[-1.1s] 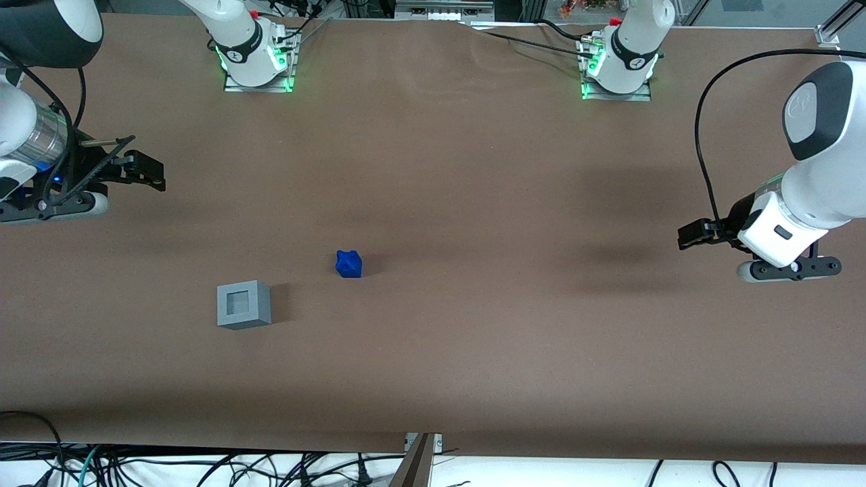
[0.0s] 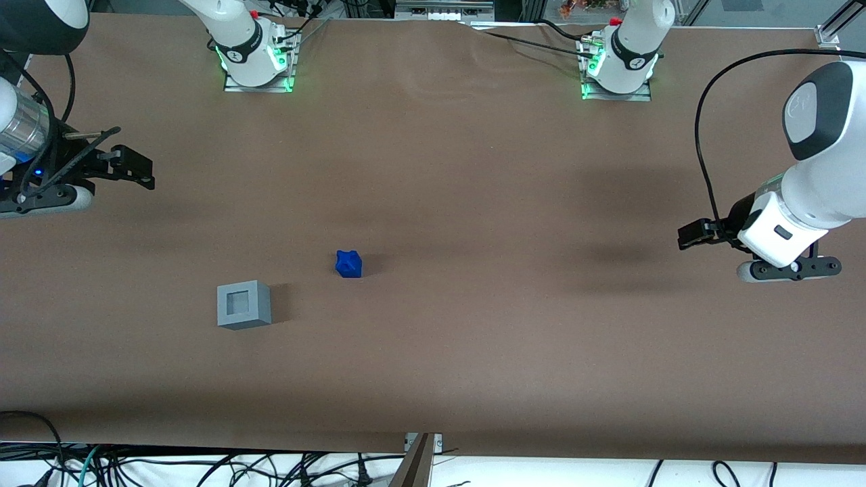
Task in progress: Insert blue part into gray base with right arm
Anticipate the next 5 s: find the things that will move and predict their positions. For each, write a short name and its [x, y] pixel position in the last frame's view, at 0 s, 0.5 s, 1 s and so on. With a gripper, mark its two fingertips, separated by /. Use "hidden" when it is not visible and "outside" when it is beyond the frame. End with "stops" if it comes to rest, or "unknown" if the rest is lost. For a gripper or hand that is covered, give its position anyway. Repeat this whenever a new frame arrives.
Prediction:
blue part: [349, 264] [349, 264] [349, 264] [349, 264] [349, 264] [349, 264] [349, 264] [344, 264] [324, 266] [302, 270] [273, 282]
gripper: [96, 192]/[150, 186] [96, 191]/[150, 185] [95, 191]/[149, 185] [111, 193]/[162, 186] [218, 240]/[262, 234] [301, 267]/[341, 266] [328, 268]/[364, 273] [335, 263]/[367, 268] [340, 267]/[359, 270] [273, 273]/[295, 271] [214, 285]/[236, 282]

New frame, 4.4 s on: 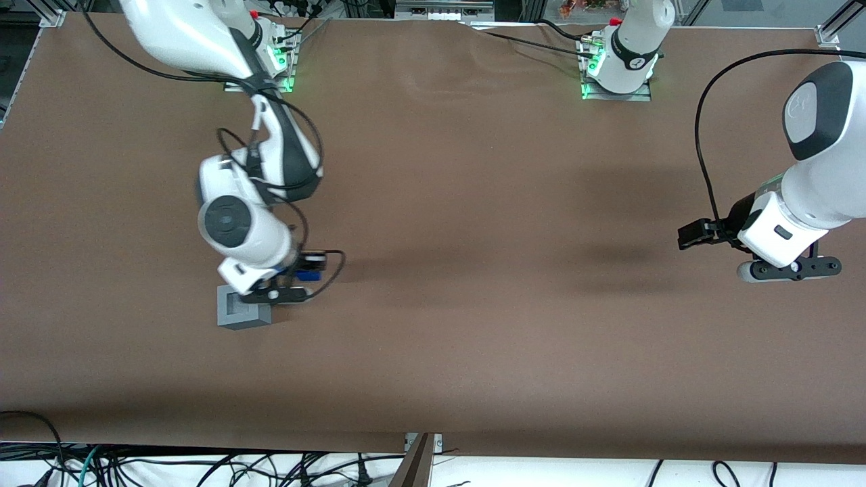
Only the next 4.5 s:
blue part: [309, 268] [280, 279] [251, 291] [233, 298] stops
gripper: [298, 269]/[319, 269] [216, 284]/[238, 281] [218, 294]/[240, 291] [217, 302]/[239, 299] [213, 304]/[235, 300] [219, 304]/[240, 301] [220, 305]/[242, 301] [218, 309]/[244, 305] [189, 296]/[230, 289] [113, 212]/[162, 203]

